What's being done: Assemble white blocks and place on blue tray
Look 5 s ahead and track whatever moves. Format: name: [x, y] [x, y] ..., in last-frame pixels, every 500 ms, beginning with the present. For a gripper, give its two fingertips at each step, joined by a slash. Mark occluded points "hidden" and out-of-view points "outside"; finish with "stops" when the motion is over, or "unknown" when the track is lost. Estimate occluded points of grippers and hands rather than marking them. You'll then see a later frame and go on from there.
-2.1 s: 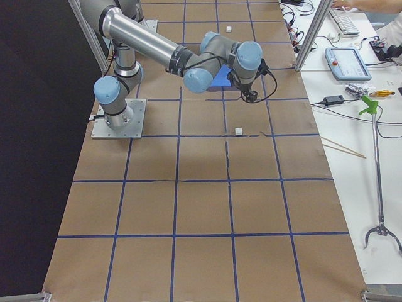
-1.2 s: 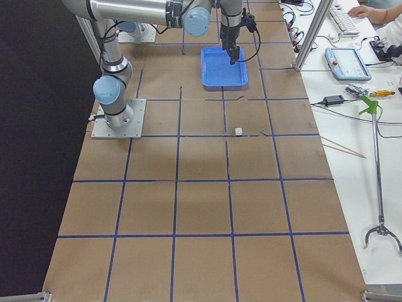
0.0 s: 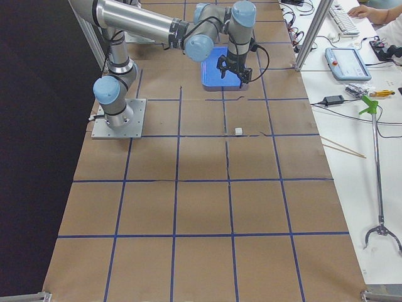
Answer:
small white block: hidden hidden [229, 29] [229, 29] [229, 29] [230, 29] [231, 30] [226, 42] [221, 54] [217, 62] [217, 63]
robot's left gripper: outside [228, 7]/[227, 14] [228, 20]/[227, 27] [227, 24]/[226, 31] [226, 27]/[226, 31] [228, 25]/[227, 28] [230, 29]/[227, 32] [223, 46]/[219, 47] [219, 57]/[214, 58] [219, 60]/[214, 61] [219, 61]/[214, 62]
robot's right gripper: [224, 78]/[241, 87] [229, 107]/[248, 110] [230, 126]/[247, 124] [232, 131]/[249, 129] [233, 131]/[250, 129] [234, 131]/[250, 129] [237, 130]/[248, 129] [241, 130]/[247, 130] [244, 122]/[251, 122] [238, 105]/[245, 105] [231, 95]/[237, 95]

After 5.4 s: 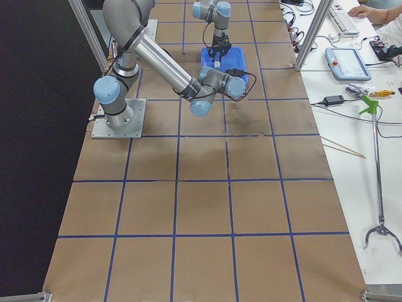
robot's left gripper: [219, 62]/[213, 62] [222, 57]/[212, 59] [217, 38]/[206, 39] [212, 17]/[200, 19] outside/[199, 2] outside outside stops
robot's right gripper: [228, 92]/[234, 92] [227, 90]/[233, 90] [228, 81]/[234, 81] [226, 67]/[232, 68] [221, 63]/[226, 63] [218, 63]/[223, 63] [219, 63]/[225, 63] [218, 65]/[223, 65] [215, 68]/[221, 68] stops

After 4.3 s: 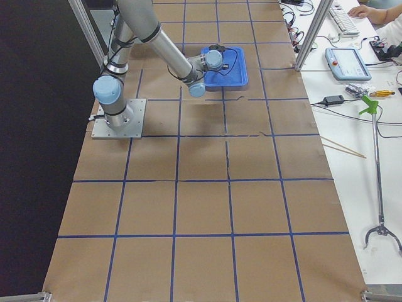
robot's right gripper: [215, 68]/[220, 68] [214, 68]/[219, 69] [214, 68]/[220, 68] [214, 67]/[220, 67] [214, 67]/[219, 67] [214, 67]/[219, 67] [214, 67]/[219, 67] [212, 67]/[221, 67] [213, 65]/[226, 65] [213, 64]/[227, 67] [218, 63]/[230, 74]

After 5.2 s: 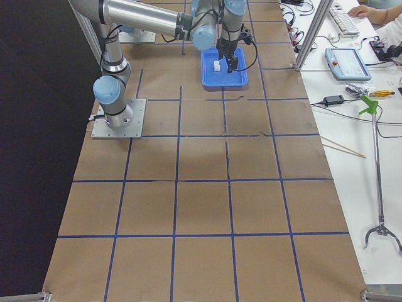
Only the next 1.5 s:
robot's right gripper: [221, 59]/[229, 72] [223, 41]/[224, 54] stops

